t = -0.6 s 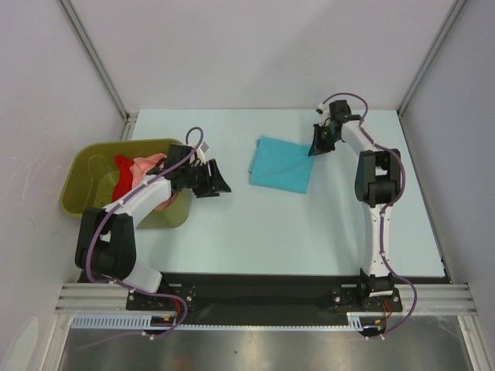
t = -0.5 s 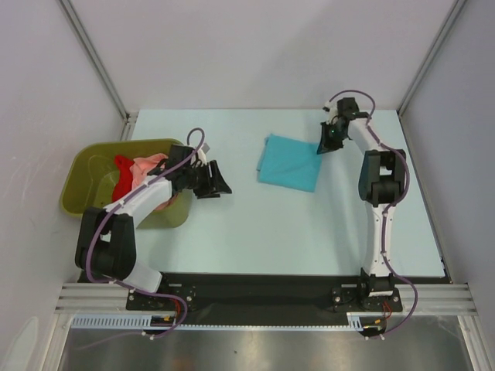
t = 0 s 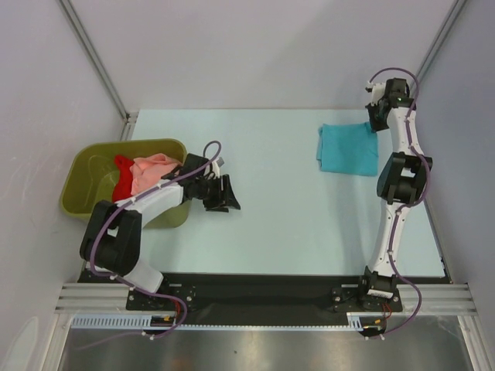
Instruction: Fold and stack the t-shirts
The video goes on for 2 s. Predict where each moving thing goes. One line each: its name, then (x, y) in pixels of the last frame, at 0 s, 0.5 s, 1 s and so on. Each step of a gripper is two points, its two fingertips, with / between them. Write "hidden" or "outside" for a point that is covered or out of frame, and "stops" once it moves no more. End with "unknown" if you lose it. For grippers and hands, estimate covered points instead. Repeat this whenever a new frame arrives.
folded teal t-shirt: (349, 149) (369, 145) (377, 135) stops
robot's right gripper: (374, 131)/(374, 131) (393, 134)/(393, 134) (399, 119)/(399, 119) (392, 121)/(405, 117) (364, 116)/(390, 118)

